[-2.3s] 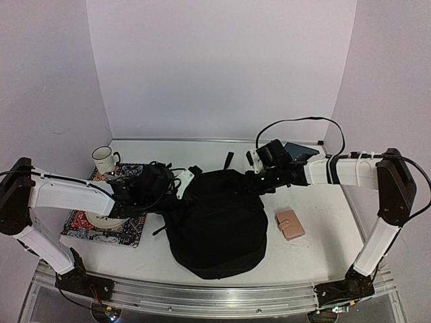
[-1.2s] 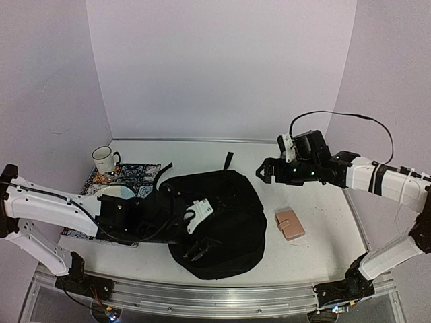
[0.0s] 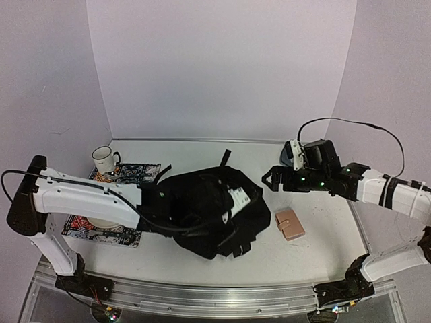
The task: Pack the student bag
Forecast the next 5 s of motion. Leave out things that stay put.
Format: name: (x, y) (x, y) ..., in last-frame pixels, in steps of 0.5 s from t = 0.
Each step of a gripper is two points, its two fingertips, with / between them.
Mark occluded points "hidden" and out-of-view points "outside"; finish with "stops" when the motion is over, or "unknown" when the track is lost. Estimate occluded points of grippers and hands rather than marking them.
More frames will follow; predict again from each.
black backpack: (212, 209) (197, 164) (205, 158) (213, 152) (229, 145) (231, 163) (217, 188) (209, 199) (205, 204) (205, 205) (205, 214)
left gripper: (248, 229)/(251, 224) (228, 142)/(228, 138) (233, 131)/(233, 126) (237, 120)/(237, 115) (239, 107)/(239, 103) (213, 131)/(213, 127) (183, 165)/(182, 158) (171, 176)/(172, 161) (179, 195)/(185, 178) (204, 221)/(215, 207) (193, 250)/(205, 237)
right gripper: (270, 188)/(262, 178) (263, 199)/(246, 183) (244, 192)/(233, 178) (225, 184)/(220, 172) (231, 172)/(229, 165) (234, 169)/(233, 164) (228, 178)/(225, 172) (243, 186)/(238, 175) (248, 198)/(241, 186) (243, 216)/(237, 204) (237, 237)/(229, 226)

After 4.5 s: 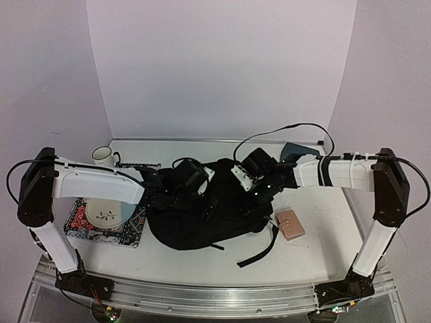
black backpack: (205, 205) (205, 214) (203, 211) (200, 207) stops
left gripper: (205, 219)/(215, 205) (194, 249)/(205, 236) (181, 258)/(197, 248) (177, 246)/(187, 233) (185, 222)/(197, 208) (191, 243)/(204, 229) (188, 246)/(202, 231) (185, 228)/(195, 211) (192, 236)/(202, 221) (188, 238)/(199, 223) (188, 240)/(197, 224)
right gripper: (244, 215)/(237, 203) (238, 237)/(230, 227) (228, 232)/(224, 224) (228, 221)/(222, 214) (227, 222)/(221, 214) (227, 223)/(221, 216) (229, 223)/(225, 218) (234, 212)/(229, 203) (232, 215)/(227, 206) (225, 222)/(219, 215) (223, 220)/(217, 213)

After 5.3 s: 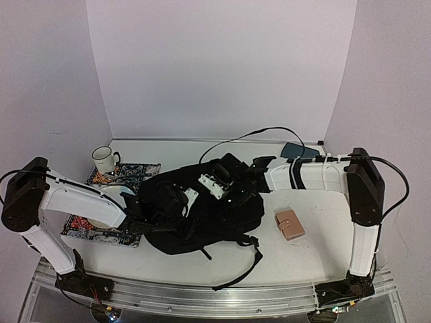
tan leather wallet: (290, 225) (290, 225) (290, 225) (290, 225) (290, 225) (290, 225) (290, 225) (289, 224) (288, 224) (288, 223) (265, 202)
left gripper: (187, 240)/(197, 224) (187, 241)/(195, 226) (184, 244)/(191, 229) (181, 244)/(186, 230) (188, 230)/(197, 214) (201, 223)/(213, 209) (209, 223)/(221, 210) (210, 221)/(222, 207) (210, 219)/(220, 202) (209, 216)/(218, 198) (223, 193)/(231, 181)
right gripper: (222, 221)/(216, 214) (219, 221)/(215, 215) (246, 212)/(242, 207) (263, 203)/(260, 199) (263, 201)/(257, 189) (265, 211)/(262, 196) (275, 217)/(272, 202) (280, 222)/(276, 206) (283, 227)/(278, 211) (286, 232)/(279, 216) (263, 214)/(259, 205)

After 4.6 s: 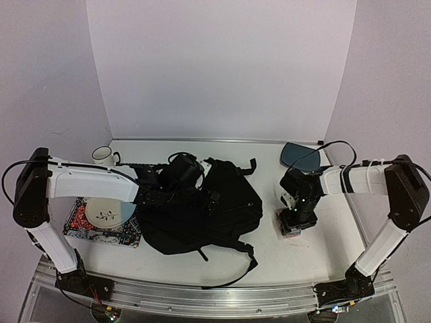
tan leather wallet: (288, 223) (262, 198) (243, 188) (236, 185) (224, 193) (224, 184) (227, 186) (247, 185) (259, 183) stops
left gripper: (209, 216)/(218, 197) (226, 190)/(233, 178) (236, 180)/(241, 171) (238, 180)/(238, 175) (222, 186)/(220, 183) (222, 177)/(220, 175) (221, 178)/(219, 174) (211, 184)/(215, 177) (208, 207)/(218, 197) (210, 222)/(221, 211) (210, 220)/(219, 212)
right gripper: (286, 232)/(279, 217) (259, 212)/(256, 203) (240, 203)/(239, 196) (232, 202)/(232, 195) (225, 200)/(228, 197) (225, 193)/(228, 190) (228, 191)/(230, 188) (247, 189)/(249, 186) (258, 186)/(261, 184) stops

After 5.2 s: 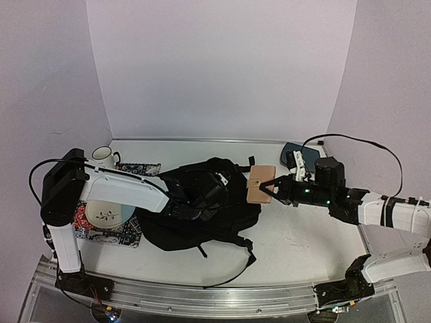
black backpack: (197, 205) (197, 205) (197, 205) (196, 203) (196, 203) (196, 202) (194, 200) (193, 198) (193, 198) (193, 198) (199, 211)
tan leather wallet: (261, 184) (260, 191) (260, 192) (259, 191) (259, 192) (258, 194) (257, 195) (256, 195) (254, 196) (251, 198) (261, 200)
left gripper: (209, 219)/(218, 212) (211, 220)/(223, 209) (214, 222)/(226, 212) (211, 218)/(220, 211) (213, 218)/(223, 211) (216, 218)/(228, 209) (216, 215)/(223, 210) (211, 214)/(216, 209) (203, 206)/(210, 196) (196, 197)/(204, 183) (198, 208)/(204, 194)
right gripper: (259, 187)/(262, 185) (258, 194)/(261, 191) (258, 194)/(261, 192) (258, 194)/(260, 191) (257, 195)/(259, 192) (256, 196)/(259, 194) (256, 197)/(258, 195) (254, 198)/(257, 195) (252, 199)/(255, 196) (249, 199)/(253, 198) (259, 201)/(262, 199)

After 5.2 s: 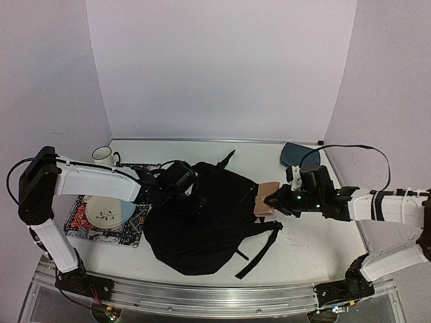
tan leather wallet: (267, 199) (269, 202) (264, 204) (262, 205) (261, 205) (261, 205) (260, 204) (257, 203) (253, 204) (245, 209) (239, 211)
left gripper: (199, 214)/(205, 201) (226, 203)/(236, 189) (229, 213)/(241, 199) (230, 215)/(242, 199) (232, 215)/(243, 199) (233, 215)/(244, 201) (231, 216)/(242, 202) (229, 217)/(238, 206) (229, 215)/(236, 205) (227, 205)/(231, 200) (221, 200)/(224, 197)
right gripper: (264, 201)/(267, 199) (265, 205)/(269, 202) (262, 205)/(265, 203) (259, 207)/(263, 204) (258, 206)/(262, 204) (258, 206)/(261, 204) (258, 206)/(261, 204) (255, 205)/(259, 203) (251, 205)/(254, 203) (244, 210)/(247, 208) (238, 211)/(242, 210)

